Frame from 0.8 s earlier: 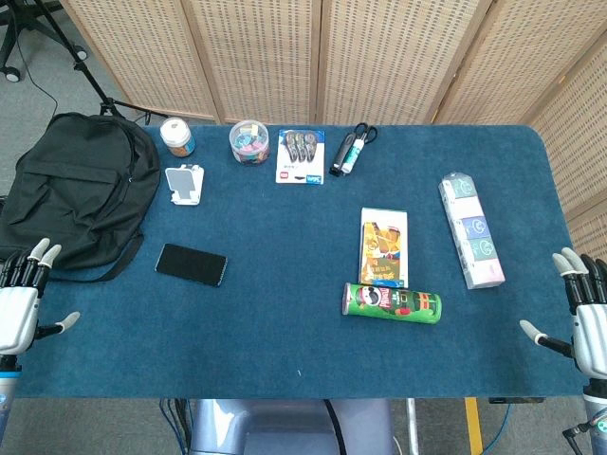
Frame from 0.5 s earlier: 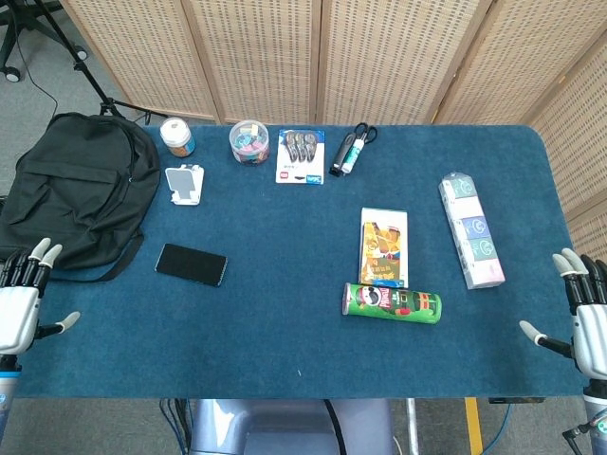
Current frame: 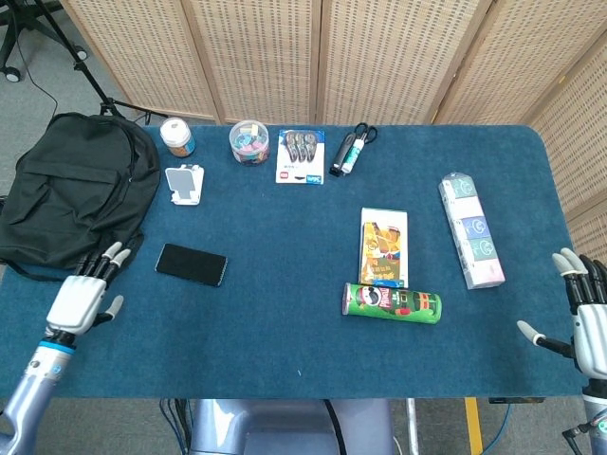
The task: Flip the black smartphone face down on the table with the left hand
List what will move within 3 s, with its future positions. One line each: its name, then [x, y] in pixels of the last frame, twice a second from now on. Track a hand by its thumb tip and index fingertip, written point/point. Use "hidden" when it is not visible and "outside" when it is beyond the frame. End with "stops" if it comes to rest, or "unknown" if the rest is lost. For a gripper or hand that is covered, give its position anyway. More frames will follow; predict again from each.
black smartphone with blue back: [192, 264] [192, 264] [192, 264] [193, 262] [194, 255] [196, 233] [202, 223]
left robot hand: [121, 298]/[129, 250] [158, 290]/[167, 245] [183, 283]/[194, 240] [189, 278]/[200, 236] [190, 267]/[200, 234] [196, 233]/[208, 202] [207, 225]/[214, 172]

